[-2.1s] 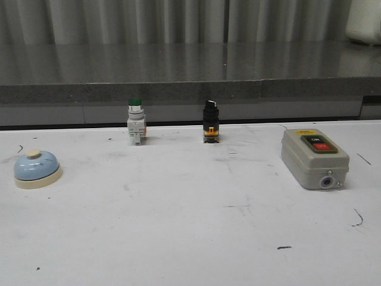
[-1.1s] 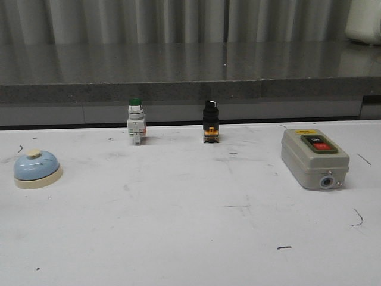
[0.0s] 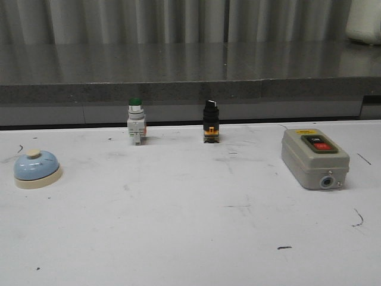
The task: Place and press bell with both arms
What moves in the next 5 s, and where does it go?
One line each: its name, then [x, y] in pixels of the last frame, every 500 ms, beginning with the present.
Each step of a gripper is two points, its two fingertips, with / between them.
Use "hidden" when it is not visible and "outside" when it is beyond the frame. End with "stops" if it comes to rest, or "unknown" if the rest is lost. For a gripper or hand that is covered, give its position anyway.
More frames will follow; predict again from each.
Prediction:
blue bell with cream base: [37, 170] [37, 170] [37, 170] [37, 170] [37, 170] [37, 170] [37, 170] [37, 171] [38, 168] [76, 152] [156, 154]
robot's left gripper: outside outside outside outside outside outside [15, 139]/[53, 144] [26, 168]/[61, 174] [25, 171]/[54, 177] [58, 140]/[87, 146] [155, 160]/[184, 172]

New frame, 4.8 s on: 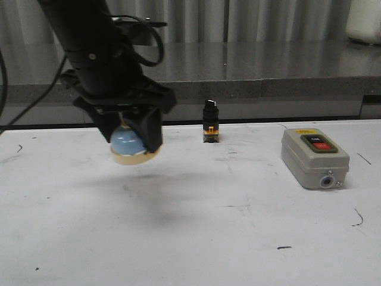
blue bell with cream base: [134, 145] [192, 168] [196, 177] stops
robot's left gripper: [126, 144]/[154, 153] [184, 164]/[212, 176] [186, 174]/[218, 188] [174, 118]/[213, 128] outside outside stops
robot's right gripper: outside outside outside outside outside outside outside outside [263, 16]/[263, 16] [189, 104]/[189, 104] [193, 138]/[193, 138]

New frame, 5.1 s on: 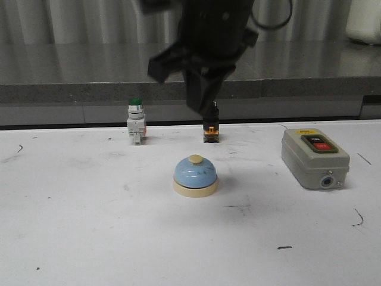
robot's right gripper: [194, 108]/[194, 108] [310, 1]/[310, 1] outside outside stops

